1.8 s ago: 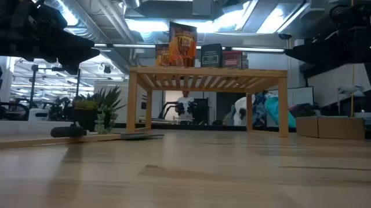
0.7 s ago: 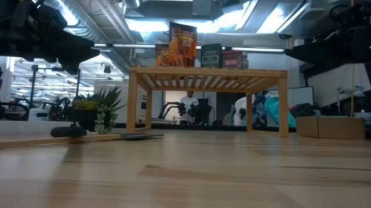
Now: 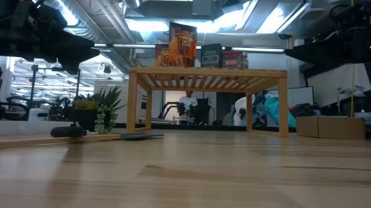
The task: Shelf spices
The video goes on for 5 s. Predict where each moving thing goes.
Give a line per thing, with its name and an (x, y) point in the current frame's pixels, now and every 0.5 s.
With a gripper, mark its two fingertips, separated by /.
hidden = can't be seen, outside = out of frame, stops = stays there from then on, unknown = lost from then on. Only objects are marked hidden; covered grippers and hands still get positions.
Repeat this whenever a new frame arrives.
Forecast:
orange taco seasoning pouch: (183, 45) (183, 45) (183, 45) (183, 45) (183, 45) (183, 45) (183, 45) (183, 45) (183, 44) (180, 38) (188, 58)
robot's left gripper: (98, 54)/(93, 47) (98, 54)/(93, 47) (98, 54)/(93, 47) (97, 55)/(93, 46) (100, 34)/(93, 25) (126, 34)/(119, 26) (160, 35)/(160, 32) (172, 46)/(175, 43) (179, 49)/(180, 49) (174, 46)/(174, 46) (159, 57)/(159, 57)
robot's right gripper: (295, 48)/(288, 51) (295, 48)/(288, 51) (295, 48)/(288, 51) (297, 40)/(289, 50) (297, 39)/(289, 50) (297, 40)/(289, 51) (297, 41)/(289, 51) (297, 45)/(289, 55) stops

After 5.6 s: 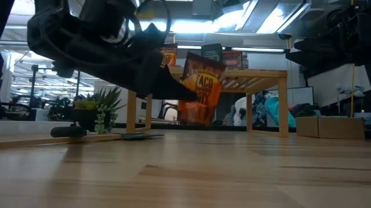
orange taco seasoning pouch: (201, 90) (199, 104) stops
robot's left gripper: (194, 97)/(194, 97) (193, 114)/(194, 114) (192, 116)/(195, 115) (198, 108)/(204, 107) (198, 96)/(204, 95) (184, 62)/(188, 55) (166, 22)/(172, 18) (140, 31)/(147, 30) (145, 51)/(148, 48) (156, 59)/(158, 56) (161, 62)/(161, 60)

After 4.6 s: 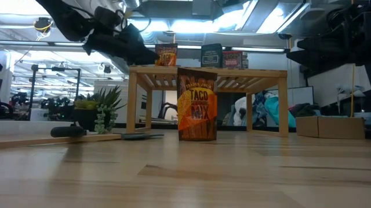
orange taco seasoning pouch: (166, 58) (165, 56) (164, 46) (130, 19) (118, 26) (122, 54) (140, 67) (158, 81) (169, 92) (178, 100) (181, 105)
robot's left gripper: (157, 61)/(159, 57) (161, 61)/(161, 61) (159, 43)/(159, 43) (121, 19)/(121, 19) (107, 37)/(107, 37) (115, 55)/(115, 55) (133, 71)/(133, 71) (152, 85)/(152, 85) (164, 97)/(164, 97) (173, 106)/(173, 106) (173, 112)/(174, 112)

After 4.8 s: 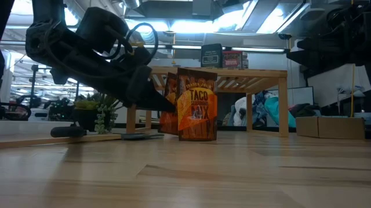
orange taco seasoning pouch: (180, 105) (182, 104) (185, 104) (187, 103) (189, 106) (189, 107) (192, 107) hidden hidden hidden hidden
robot's left gripper: (173, 110)/(174, 110) (171, 117)/(173, 116) (171, 116)/(174, 115) (172, 116)/(174, 115) (174, 112)/(176, 111) (175, 109)/(177, 109) (178, 101)/(180, 100) (182, 94)/(184, 93) (185, 91)/(187, 89) (185, 90)/(188, 88) (189, 85)/(192, 83)
robot's right gripper: (300, 45)/(289, 55) (300, 45)/(289, 55) (300, 44)/(289, 55) (300, 45)/(289, 55) (300, 44)/(289, 55) (300, 45)/(289, 55) (301, 44)/(290, 56) (290, 67)/(283, 77) (282, 61)/(271, 73) (257, 70)/(251, 80) (238, 79)/(235, 86)

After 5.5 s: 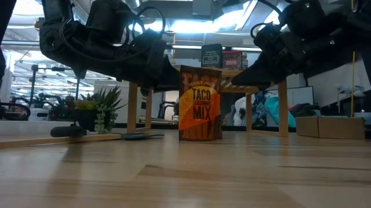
robot's left gripper: (189, 85)/(192, 83) (188, 63)/(190, 61) (171, 29)/(171, 27) (119, 15)/(118, 13) (107, 36)/(104, 34) (106, 36)/(105, 35) (106, 36)/(105, 35) (109, 39)/(108, 38) (113, 51)/(113, 51) (102, 48)/(102, 48) (100, 55)/(100, 55)
robot's right gripper: (232, 78)/(232, 79) (235, 75)/(235, 75) (236, 66)/(235, 67) (226, 52)/(225, 53) outside/(198, 11) (210, 27)/(213, 35) (226, 39)/(229, 44) (256, 24)/(257, 29) (268, 55)/(270, 54) (258, 49)/(260, 49) (236, 50)/(240, 50)

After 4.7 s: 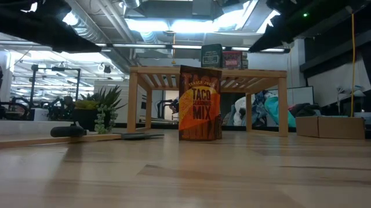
dark green spice tin: (212, 57) (212, 57) (212, 57) (212, 57) (212, 57) (211, 57) (214, 53) (227, 35) (252, 41) (273, 65) (272, 77)
robot's right gripper: (250, 47)/(253, 46) (229, 59)/(234, 59) (226, 58)/(231, 59) (223, 56)/(233, 60) (214, 57)/(225, 61) (207, 62)/(217, 66) (209, 56)/(212, 58) (215, 31)/(218, 33) (254, 24)/(256, 26) (271, 67)/(270, 72) (271, 79)/(271, 84)

